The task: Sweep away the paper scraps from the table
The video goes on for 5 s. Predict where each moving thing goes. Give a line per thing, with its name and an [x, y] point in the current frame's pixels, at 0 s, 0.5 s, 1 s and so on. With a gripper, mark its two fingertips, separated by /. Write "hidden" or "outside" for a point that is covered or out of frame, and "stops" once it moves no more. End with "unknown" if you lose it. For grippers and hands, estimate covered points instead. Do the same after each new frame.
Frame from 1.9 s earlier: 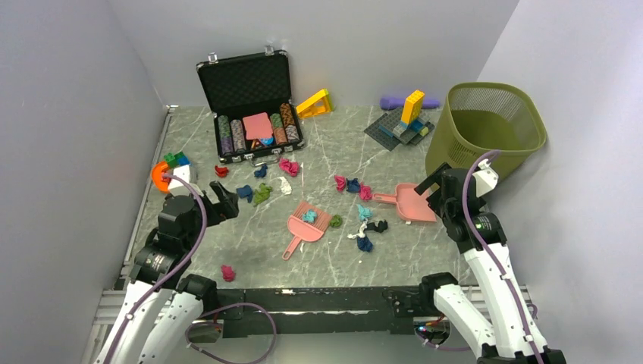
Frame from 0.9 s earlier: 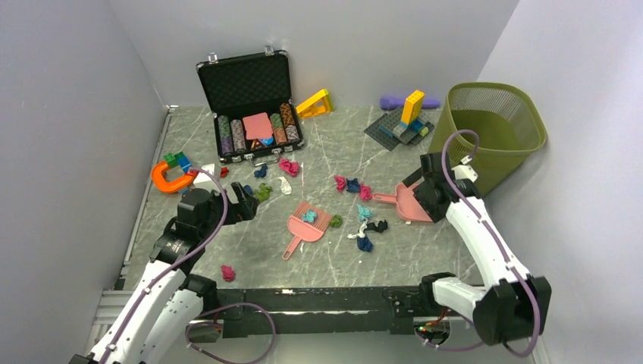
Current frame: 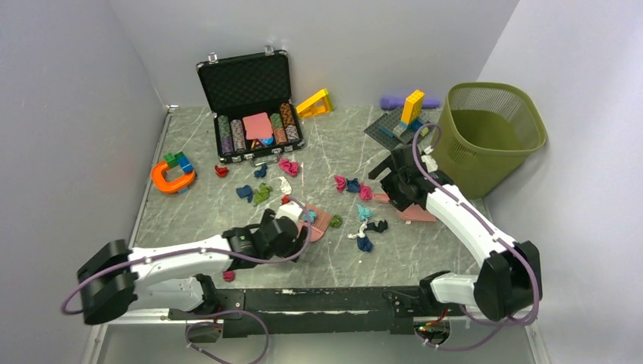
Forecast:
pink hand brush: [306, 226] [309, 226] [312, 224] [286, 209] [275, 208] [269, 209] [283, 216] [311, 227] [334, 229] [342, 227] [342, 227]
light blue paper scrap: [309, 216] hidden hidden hidden hidden [301, 202] [304, 202] [307, 202] hidden hidden hidden
small green paper scrap: [336, 221] [336, 221] [339, 221] [339, 221] [339, 221] [339, 221] [339, 221] [343, 218] [354, 211] [359, 207] [359, 207]
long green paper scrap: [262, 193] [262, 193] [263, 192] [267, 186] [269, 185] [269, 185] [278, 186] hidden [281, 189] hidden [280, 191]
dark blue paper scrap: [244, 192] [244, 192] [246, 190] [253, 180] hidden hidden hidden [238, 180] [238, 180] [238, 180] hidden
white paper scrap: [358, 232] [358, 232] [358, 232] [358, 232] [358, 232] [358, 232] [358, 232] [358, 232] [366, 229] [373, 226] [373, 226]
robot's left gripper: [276, 233]/[299, 244] [285, 239]/[300, 247] [302, 241]/[302, 242] [298, 230]/[298, 230] [271, 227]/[284, 231] [239, 199]/[258, 194] [257, 201]/[271, 194] [291, 227]/[306, 223] [323, 233]/[337, 233] [314, 226]/[335, 236] [298, 191]/[316, 208]
robot's right gripper: [372, 177]/[390, 199] [378, 173]/[398, 195] [378, 178]/[398, 199] [372, 172]/[393, 190] [363, 172]/[384, 187] [363, 168]/[385, 182] [365, 166]/[388, 180] [366, 166]/[388, 179] [367, 166]/[389, 179] [371, 167]/[394, 181] [373, 166]/[397, 179]

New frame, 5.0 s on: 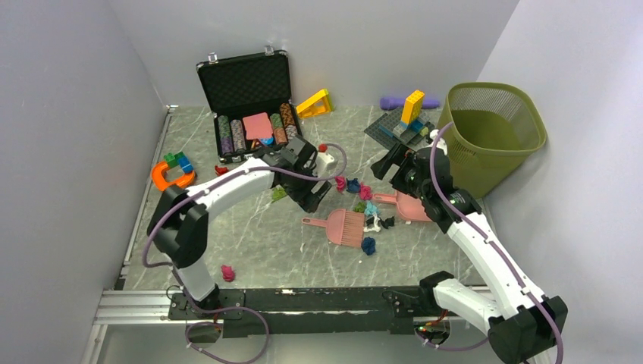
robot's left gripper: [299, 194]/[315, 210] [313, 207]/[318, 232] [318, 216]/[320, 233] [324, 227]/[324, 227] [314, 233]/[314, 233] [304, 230]/[310, 245] [309, 227]/[314, 241] [309, 220]/[314, 235] [311, 218]/[315, 232] [315, 225]/[316, 230] [312, 229]/[313, 233]
robot's right gripper: [374, 165]/[397, 179] [376, 166]/[400, 179] [380, 167]/[405, 180] [384, 168]/[408, 181] [378, 173]/[402, 186] [367, 188]/[391, 199] stops

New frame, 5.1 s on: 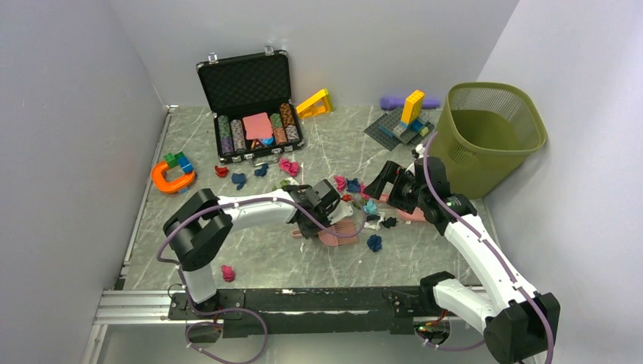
pink hand brush: [335, 232] [329, 229] [329, 229] [329, 228] [328, 226] [328, 224] [328, 224] [330, 225] [331, 223] [333, 220] [333, 215]
robot's left gripper: [309, 229]/[311, 233] [304, 228]/[306, 232] [303, 229]/[305, 233] [304, 233]/[306, 236] [305, 232]/[307, 236] [289, 206]/[306, 230] [294, 214]/[308, 234] [304, 222]/[312, 236] [313, 229]/[313, 230] stops
robot's right gripper: [365, 190]/[387, 201] [358, 208]/[377, 220] [351, 216]/[367, 231] [346, 220]/[362, 236] [342, 225]/[359, 242] [344, 214]/[362, 230] [349, 212]/[368, 226] [350, 210]/[369, 225] [350, 211]/[370, 225] [347, 218]/[365, 234] [333, 219]/[347, 236]

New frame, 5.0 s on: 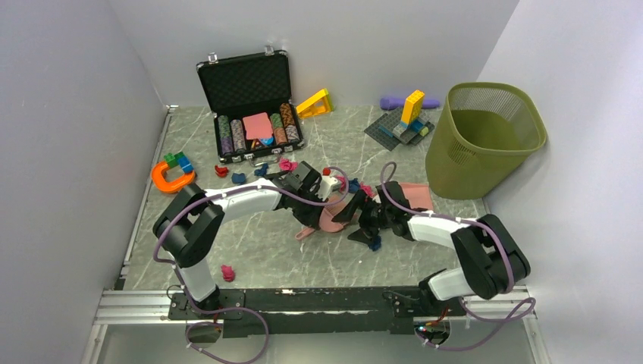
pink hand brush: [333, 215] [334, 213] [337, 207] [345, 195] [348, 179] [346, 167] [343, 166] [343, 166] [337, 163] [294, 159] [233, 173]
robot's left gripper: [316, 225]/[317, 226] [317, 224]/[318, 224] [296, 197]/[313, 209] [281, 194]/[304, 200] [285, 182]/[304, 183] [305, 175]/[312, 173] [316, 176]/[315, 174] [319, 177]/[318, 176] [320, 176]/[320, 176] [278, 152]/[279, 152] [222, 182]/[223, 182]
robot's right gripper: [333, 219]/[348, 236] [332, 218]/[333, 218] [338, 213]/[339, 213] [348, 201]/[349, 202] [349, 188]/[349, 188] [347, 179]/[347, 179] [342, 176]/[342, 176] [342, 177]/[342, 177] [344, 176]/[344, 177] [353, 172]/[371, 180] [369, 185]/[390, 205]

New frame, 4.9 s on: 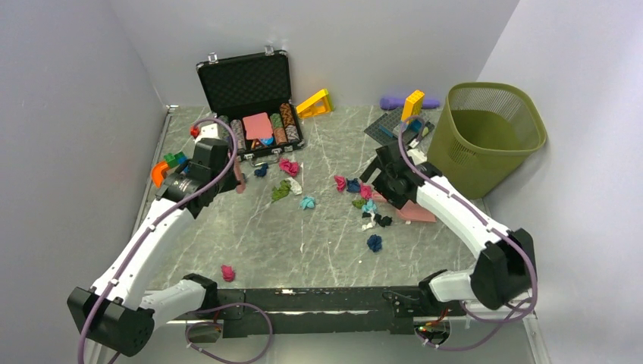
robot's left gripper: [231, 178]/[232, 177] [207, 181]/[208, 181] [204, 181]/[205, 180] [202, 185]/[203, 184] stops
robot's right gripper: [366, 180]/[388, 199] [388, 194]/[401, 218] [387, 191]/[394, 216] [387, 195]/[389, 205] [379, 203]/[379, 203] [386, 191]/[396, 212] [397, 198]/[409, 220] [389, 200]/[403, 220] [385, 196]/[399, 215] [385, 189]/[399, 208] [384, 193]/[396, 211]

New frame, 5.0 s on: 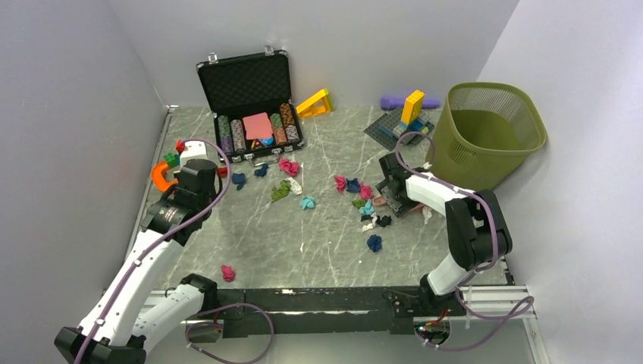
pink dustpan: [407, 195] [406, 195] [397, 164] [370, 170] [338, 187] [297, 223] [278, 235] [277, 238] [276, 239] [276, 236] [275, 232]
robot's right gripper: [384, 194]/[396, 211] [386, 198]/[390, 205] [383, 183]/[390, 188] [368, 182]/[376, 183] [341, 215]/[349, 212] [315, 240]/[321, 234] [297, 250]/[302, 244] [294, 255]/[305, 242] [298, 253]/[307, 240] [301, 249]/[305, 243] [300, 236]/[305, 229]

